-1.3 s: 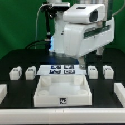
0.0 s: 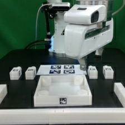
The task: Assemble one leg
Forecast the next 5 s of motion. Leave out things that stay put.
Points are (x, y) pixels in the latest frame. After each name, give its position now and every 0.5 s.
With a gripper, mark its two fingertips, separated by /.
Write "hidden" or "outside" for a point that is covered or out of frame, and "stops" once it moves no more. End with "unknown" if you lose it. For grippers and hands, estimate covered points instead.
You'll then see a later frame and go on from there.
white square tabletop: (63, 91) (63, 91) (63, 91) (63, 91) (63, 91) (63, 91) (61, 93) (59, 94) (70, 95) (87, 96) (92, 97)
gripper: (86, 69)/(96, 62) (70, 73)/(71, 65) (67, 86)/(66, 76) (65, 84)/(64, 75) (58, 81)/(59, 73) (57, 87)/(58, 77) (57, 83)/(57, 81) (57, 83)/(57, 82) (58, 83)/(58, 82) (79, 86)/(79, 85) (85, 88)/(85, 87)

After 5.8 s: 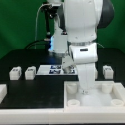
gripper: (86, 93)/(84, 83) (86, 93)/(84, 83) (88, 79)/(89, 71) (97, 70)/(108, 64) (101, 68)/(118, 64) (99, 68)/(117, 66) (102, 64)/(119, 63) (103, 67)/(120, 65) (104, 73)/(120, 71) (107, 74)/(117, 73) (108, 74)/(116, 73)

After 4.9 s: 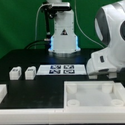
white table leg with tags: (111, 72) (111, 71) (111, 54) (116, 44) (116, 50) (121, 51) (124, 70) (123, 73) (121, 78) (119, 85) (118, 85)
gripper: (108, 74)/(116, 73) (108, 74)/(116, 72) (107, 59)/(116, 56) (113, 40)/(123, 38) (111, 43)/(121, 41) (115, 42)/outside (119, 59)/outside (118, 67)/outside (121, 66)/outside (113, 76)/(124, 74) (113, 77)/(124, 75)

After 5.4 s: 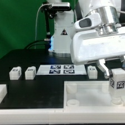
white table leg with tags: (118, 86) (118, 90) (117, 90) (117, 90) (117, 90) (117, 90) (117, 90) (117, 91) (117, 92) (118, 92) (118, 92)
gripper: (112, 77)/(123, 75) (112, 82)/(123, 80) (108, 84)/outside (105, 85)/outside (109, 84)/outside (110, 85)/outside (106, 89)/outside (112, 86)/(124, 84) (110, 86)/(122, 88) (114, 84)/(119, 89) (108, 85)/outside

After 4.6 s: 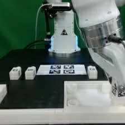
gripper: (114, 84)/(120, 89) (107, 86)/outside (105, 89)/outside (111, 89)/outside (111, 88)/(122, 89) (115, 87)/(121, 90) (109, 84)/outside (106, 90)/outside (112, 89)/outside (115, 87)/outside (118, 86)/(124, 90)

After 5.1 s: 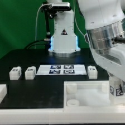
white square tabletop: (94, 98) (94, 98) (94, 98) (94, 98) (94, 98) (94, 97) (94, 98) (94, 98) (93, 98) (92, 97) (91, 97)
white table leg with tags: (117, 92) (118, 93) (118, 93) (117, 93) (117, 93) (118, 92) (118, 93) (117, 93) (117, 93) (115, 93) (112, 93)
gripper: (118, 86)/(124, 90) (107, 87)/outside (103, 89)/outside (106, 88)/outside (112, 86)/(124, 87) (118, 84)/(122, 89) (114, 84)/(124, 91) (105, 86)/outside (107, 89)/outside (109, 87)/(121, 88) (106, 87)/(117, 89)

